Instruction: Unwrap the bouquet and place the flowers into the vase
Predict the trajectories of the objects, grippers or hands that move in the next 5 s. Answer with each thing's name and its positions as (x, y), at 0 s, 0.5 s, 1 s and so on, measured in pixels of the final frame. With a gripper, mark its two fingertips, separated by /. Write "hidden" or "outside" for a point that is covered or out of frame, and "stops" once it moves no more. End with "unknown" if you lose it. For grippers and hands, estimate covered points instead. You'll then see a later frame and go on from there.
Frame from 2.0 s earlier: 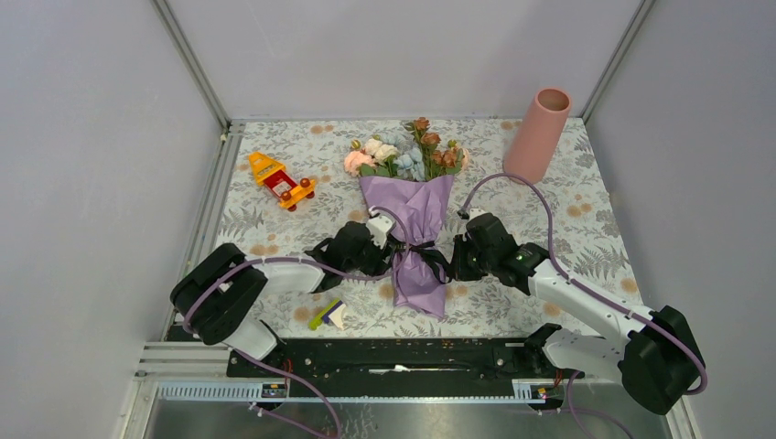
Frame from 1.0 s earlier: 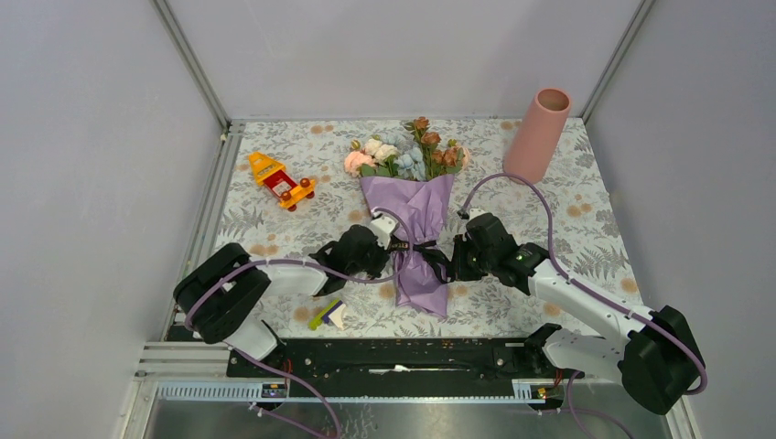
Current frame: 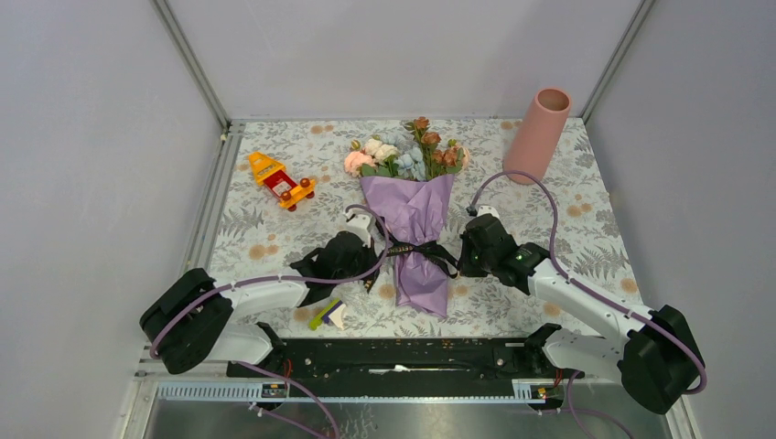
robot's left gripper: (380, 262)/(380, 262) (377, 260)/(378, 260) (373, 259)/(373, 259) (366, 250)/(366, 250) (356, 251)/(357, 251) (347, 253)/(348, 253) (335, 254)/(336, 253) (326, 253)/(327, 253) (318, 251)/(319, 251) (314, 248)/(315, 248) (303, 245)/(304, 245)
robot's right gripper: (459, 266)/(459, 266) (462, 264)/(462, 264) (463, 263)/(463, 263) (468, 263)/(468, 263) (471, 264)/(471, 264) (477, 266)/(477, 266) (482, 266)/(482, 266) (488, 265)/(488, 265) (496, 262)/(496, 262) (503, 262)/(503, 262) (508, 262)/(508, 262)

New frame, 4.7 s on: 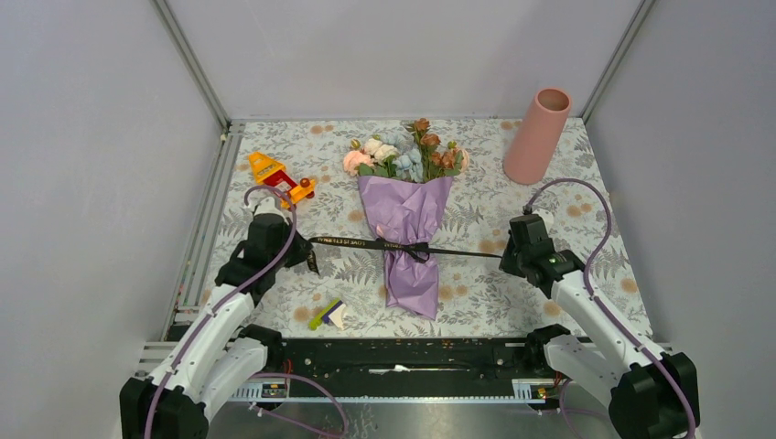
robot's left gripper: (309, 245)/(310, 245) (298, 247)/(298, 247) (288, 244)/(288, 244) (275, 245)/(275, 245) (266, 242)/(267, 242) (261, 242)/(262, 242) (257, 241)/(257, 241) (248, 240)/(249, 240) (242, 238)/(243, 238) (234, 234)/(235, 234) (228, 231)/(229, 231)
robot's right gripper: (506, 262)/(506, 262) (509, 262)/(509, 262) (515, 262)/(515, 262) (522, 264)/(522, 264) (530, 263)/(530, 263) (540, 259)/(540, 259) (551, 257)/(551, 257) (561, 256)/(561, 256) (570, 255)/(570, 255) (576, 253)/(576, 253) (583, 252)/(583, 252)

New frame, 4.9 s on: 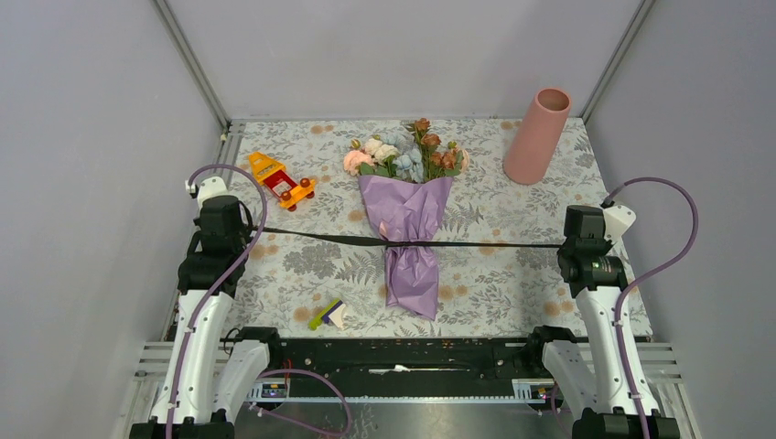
black ribbon with gold lettering: (405, 244) (404, 243) (404, 243) (404, 244) (405, 248) (414, 258) stops
robot's left gripper: (228, 231)/(229, 231) (223, 226)/(224, 226) (216, 226)/(216, 225) (214, 226)/(215, 226) (213, 227)/(216, 226) (222, 226)/(256, 215) (319, 233)/(343, 234) (372, 247)/(388, 249) stops
robot's right gripper: (581, 252)/(581, 252) (588, 253)/(588, 253) (590, 254)/(590, 254) (594, 258)/(594, 258) (593, 260)/(593, 260) (557, 235)/(588, 258) (479, 253)/(500, 259) (424, 261)/(439, 258) (405, 259)/(414, 256) stops

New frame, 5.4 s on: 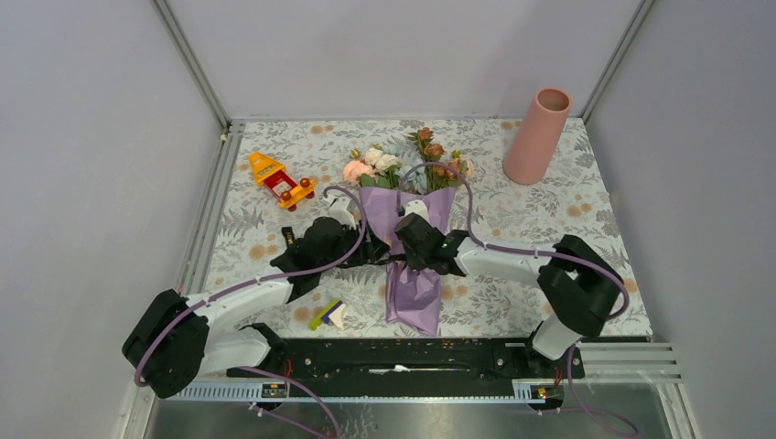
robot's left gripper: (376, 246)/(389, 247) (389, 243)/(401, 247) (403, 241)/(413, 245) (413, 245)/(417, 247) (416, 246)/(419, 247) (419, 246)/(420, 247) (418, 244)/(418, 245) (416, 246)/(419, 246) (419, 247)/(424, 248) stops
robot's right gripper: (414, 257)/(414, 257) (419, 246)/(419, 246) (422, 246)/(422, 246) (422, 246)/(422, 246) (422, 246)/(422, 246) (422, 246)/(422, 246) (426, 244)/(426, 244) stops

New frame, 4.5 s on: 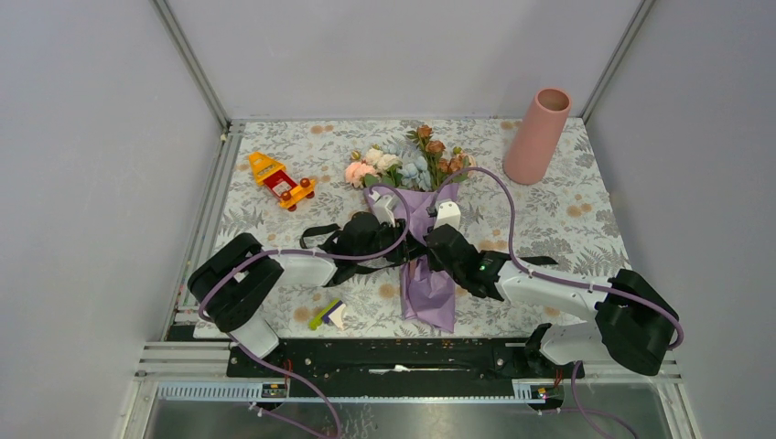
robot's left gripper: (422, 248)/(428, 249) (421, 251)/(427, 251) (423, 250)/(428, 250) (424, 253)/(428, 253) (428, 251)/(428, 251) (425, 249)/(425, 249) (416, 250)/(423, 251) (417, 239)/(432, 246) (426, 238)/(438, 246) (424, 245)/(435, 253) (432, 252)/(442, 258)
robot's right gripper: (430, 249)/(430, 249) (429, 249)/(429, 249) (430, 249)/(430, 249) (430, 251)/(430, 251) (430, 250)/(430, 250) (441, 246)/(441, 246) (445, 250)/(445, 250) (446, 251)/(456, 249) (442, 255)/(454, 255) (437, 252)/(444, 253) (439, 254)/(443, 254)

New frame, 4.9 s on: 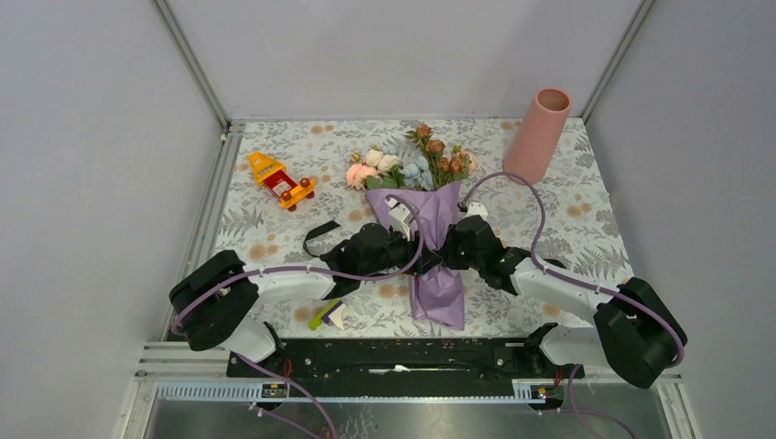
robot's left gripper: (432, 252)/(442, 258) (430, 257)/(440, 262) (425, 251)/(434, 254) (422, 237)/(431, 242) (424, 240)/(431, 246) (424, 243)/(432, 250) (430, 244)/(431, 245) (429, 245)/(430, 246) (425, 249)/(426, 249) (422, 253)/(422, 254) (415, 259)/(416, 260)
robot's right gripper: (439, 254)/(443, 254) (439, 251)/(439, 251) (436, 242)/(436, 242) (433, 243)/(433, 243) (434, 243)/(434, 243) (433, 244)/(433, 244) (433, 243)/(433, 243) (438, 239)/(438, 239) (438, 242)/(438, 242) (439, 245)/(442, 245) (430, 251)/(441, 251)

